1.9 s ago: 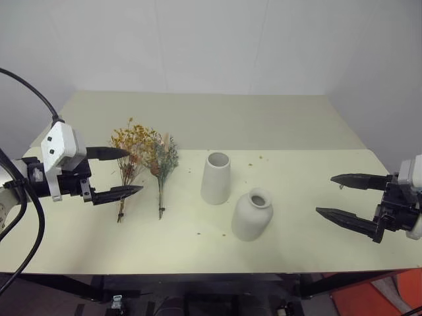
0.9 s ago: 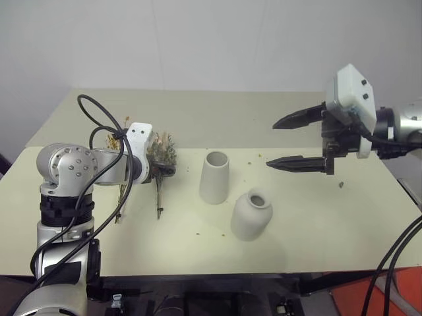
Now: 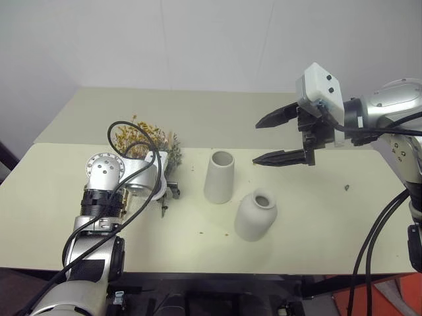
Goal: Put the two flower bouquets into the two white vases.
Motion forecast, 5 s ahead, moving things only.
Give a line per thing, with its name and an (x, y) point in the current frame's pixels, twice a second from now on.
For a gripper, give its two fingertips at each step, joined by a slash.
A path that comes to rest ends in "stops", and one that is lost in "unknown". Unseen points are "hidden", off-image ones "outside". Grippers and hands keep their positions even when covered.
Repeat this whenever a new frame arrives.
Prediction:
green mixed flower bouquet: (165, 167) (168, 168) (164, 150) (164, 91) (185, 30) (216, 41) (253, 66) (274, 77) (295, 89) (305, 107) (299, 146)
left gripper: (146, 190)/(172, 191) (158, 191)/(166, 192) (155, 181)/(159, 181) (160, 141)/(164, 142) (192, 86)/(196, 88) (227, 98)/(230, 101) (254, 140)/(256, 143) (263, 155)/(265, 158) (272, 169)/(274, 173) (277, 179)/(279, 186) (273, 174)/(276, 198)
right gripper: (255, 127)/(252, 161) (257, 126)/(254, 159) (260, 126)/(255, 159) (265, 126)/(258, 156) (281, 126)/(269, 156) (313, 156)/(303, 192) (326, 176)/(312, 212) (330, 178)/(315, 214) (333, 181)/(317, 216) stops

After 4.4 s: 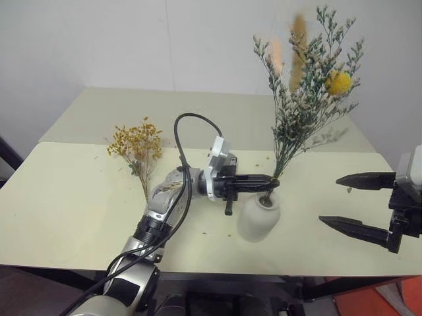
green mixed flower bouquet: (306, 99) (300, 138) (296, 167) (293, 166) stops
yellow flower bouquet: (138, 158) (138, 158) (138, 158) (135, 159) (132, 160) (133, 159) (133, 158) (134, 157) (135, 155) (126, 98) (164, 47)
left gripper: (278, 180)/(280, 184) (274, 175)/(276, 196) (263, 168)/(264, 203) (218, 124)/(227, 156) (153, 121)/(179, 131) (143, 142)/(170, 148) (133, 163)/(162, 164) (131, 179)/(152, 178) (139, 181)/(147, 180) (143, 140)/(148, 141) (184, 97)/(187, 99)
right gripper: (336, 182)/(318, 217) (333, 182)/(317, 217) (334, 179)/(318, 215) (368, 133)/(347, 172) (295, 80)/(286, 122) (283, 88)/(276, 128) (271, 97)/(265, 133) (264, 102)/(259, 138) (265, 103)/(259, 138) (267, 104)/(261, 138) (278, 104)/(271, 139)

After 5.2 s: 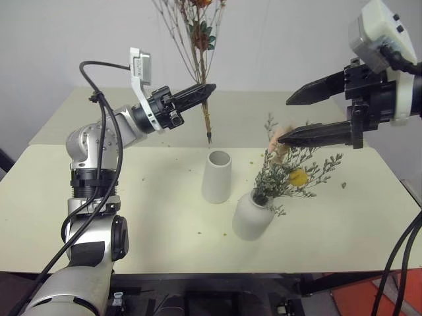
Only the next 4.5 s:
yellow flower bouquet: (198, 36) (211, 47) (215, 57) (218, 67) (207, 91) (205, 110) (207, 127) stops
left gripper: (214, 84)/(216, 86) (226, 102)/(229, 105) (233, 113)/(235, 115) (234, 124)/(236, 129) (228, 123)/(230, 146) (214, 126)/(218, 154) (191, 129)/(196, 157) (149, 123)/(158, 152) (135, 123)/(144, 154) (131, 135)/(140, 165)
right gripper: (286, 103)/(277, 140) (289, 109)/(280, 146) (289, 110)/(280, 147) (290, 108)/(280, 145) (290, 109)/(280, 145) (289, 108)/(279, 144) (296, 106)/(284, 141) (331, 109)/(315, 141) (374, 135)/(357, 163) (371, 171)/(358, 200)

